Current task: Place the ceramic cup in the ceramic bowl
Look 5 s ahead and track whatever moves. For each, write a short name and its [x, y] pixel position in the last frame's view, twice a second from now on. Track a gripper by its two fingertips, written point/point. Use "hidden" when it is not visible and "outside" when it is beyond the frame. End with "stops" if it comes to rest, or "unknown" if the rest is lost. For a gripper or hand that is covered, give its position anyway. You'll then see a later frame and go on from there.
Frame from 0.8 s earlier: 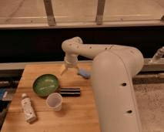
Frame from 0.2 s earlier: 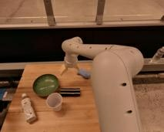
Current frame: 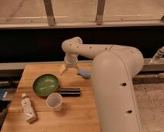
robot's right gripper: [62, 75]/[77, 71] [62, 75]/[77, 71] [62, 75]/[77, 71] [62, 76]/[77, 71] [58, 83]/[74, 77] [58, 84]/[74, 78] [58, 90]/[75, 83] [57, 96]/[74, 89] [54, 101]/[70, 94] [56, 102]/[63, 99] [59, 99]/[60, 99]

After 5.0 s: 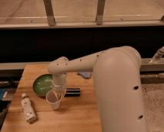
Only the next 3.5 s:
translucent plastic cup: [54, 99] [55, 92] [57, 82] [53, 79] [50, 79] [48, 80] [47, 82] [46, 82]
robot's right gripper: [59, 99]/[60, 99] [61, 92]/[61, 91] [62, 82]/[63, 81] [59, 77]/[60, 77] [55, 77]/[56, 77] [53, 79]/[54, 78] [51, 82]/[55, 79] [46, 85]/[57, 76]

